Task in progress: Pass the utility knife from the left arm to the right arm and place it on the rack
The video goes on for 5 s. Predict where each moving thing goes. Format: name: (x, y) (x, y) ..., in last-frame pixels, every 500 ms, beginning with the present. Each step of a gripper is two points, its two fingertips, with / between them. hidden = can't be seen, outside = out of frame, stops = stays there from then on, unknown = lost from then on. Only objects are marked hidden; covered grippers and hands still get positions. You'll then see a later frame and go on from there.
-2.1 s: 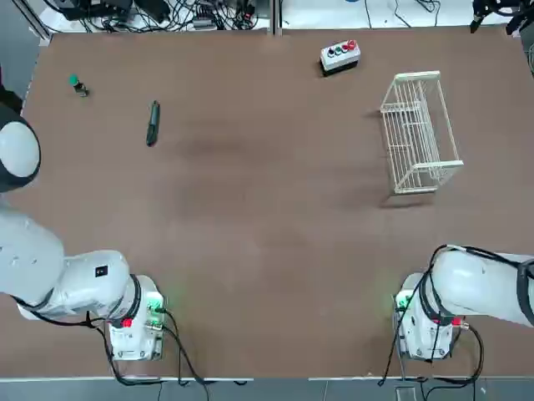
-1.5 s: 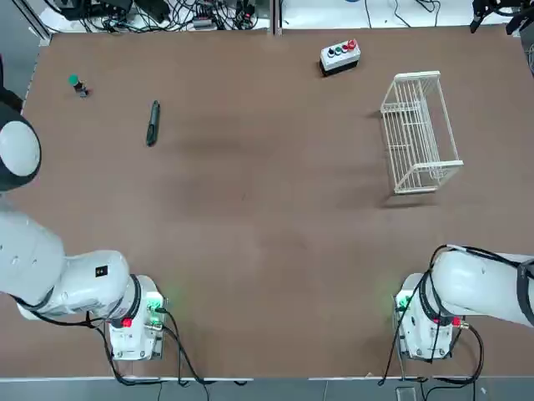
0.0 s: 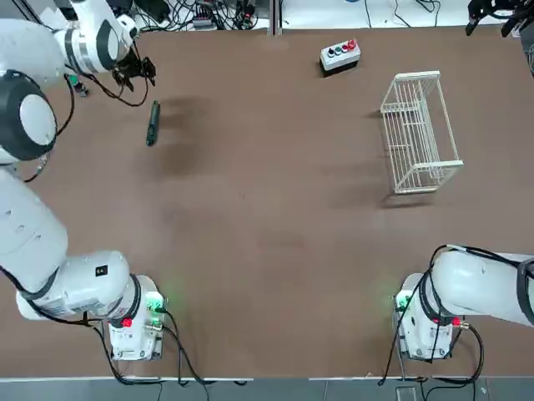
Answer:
green utility knife: (153, 124) (153, 124) (153, 124) (153, 124) (153, 121) (154, 118) (168, 101) (194, 79) (229, 67) (257, 60) (278, 60)
left gripper: (133, 90)/(154, 85) (140, 104)/(159, 100) (146, 114)/(161, 110) (149, 116)/(158, 113) (150, 113)/(158, 111) (150, 109)/(158, 107) (162, 95)/(169, 92) (185, 79)/(191, 74) (218, 71)/(221, 65) (241, 69)/(243, 62) (260, 73)/(262, 66)
right gripper: (468, 34)/(504, 36) (466, 35)/(502, 37) (465, 37)/(501, 38) (459, 38)/(494, 38) (455, 38)/(490, 37) (453, 38)/(488, 36) (452, 38)/(485, 32) (443, 38)/(467, 28) (395, 40)/(400, 34) (345, 47)/(351, 42) (311, 53)/(315, 49)

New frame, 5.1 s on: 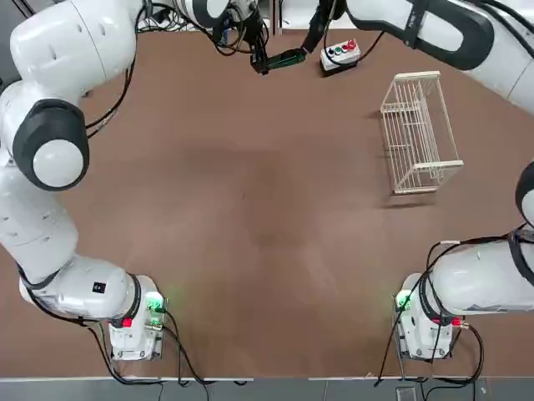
green utility knife: (283, 60) (284, 63) (281, 57) (279, 52) (279, 52) (279, 53) (279, 53) (279, 55) (279, 58) (302, 55) (355, 41)
left gripper: (264, 74)/(265, 67) (265, 75)/(266, 68) (262, 68)/(263, 60) (260, 64)/(262, 57) (260, 63)/(262, 56) (260, 64)/(262, 57) (259, 64)/(262, 55) (255, 59)/(261, 50) (251, 55)/(255, 49) (209, 41)/(213, 37) (165, 37)/(169, 33)
right gripper: (304, 54)/(308, 50) (296, 62)/(299, 55) (292, 65)/(296, 54) (287, 67)/(293, 52) (285, 71)/(292, 51) (286, 67)/(291, 52) (287, 65)/(290, 53) (286, 66)/(290, 53) (287, 68)/(290, 55) (307, 64)/(310, 52) (358, 51)/(360, 39)

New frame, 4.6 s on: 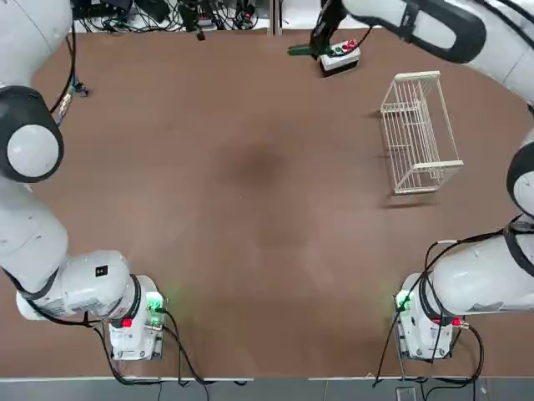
green utility knife: (310, 50) (366, 39) (411, 48) (428, 74) (428, 90) (426, 98) (424, 106) (423, 106) (420, 113) (417, 121) (416, 124)
left gripper: (199, 40)/(204, 37) (156, 37)/(161, 33) (123, 35)/(128, 31) (98, 29)/(105, 25) outside outside outside outside outside outside outside
right gripper: (315, 59)/(316, 48) (369, 49)/(370, 37) (413, 58)/(415, 46) (429, 83)/(431, 72) (429, 99)/(431, 88) (427, 108)/(430, 96) (425, 116)/(428, 104) stops

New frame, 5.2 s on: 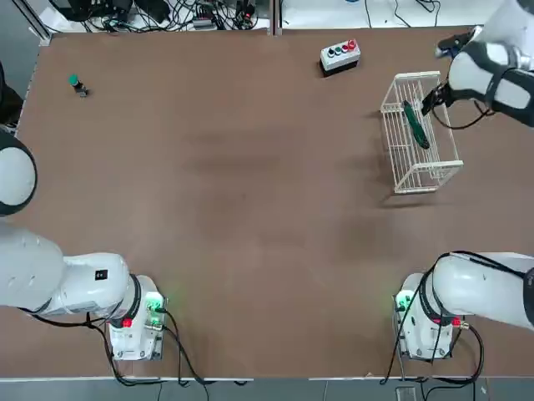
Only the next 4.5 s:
right gripper: (423, 114)/(426, 102) (446, 85)/(448, 69) (471, 59)/(506, 58) (477, 60)/(512, 60) (479, 60)/(514, 60) (480, 61)/(515, 61) (481, 61)/(516, 61) (480, 61)/(515, 61) (480, 53)/(516, 50) (471, 23)/(507, 19)

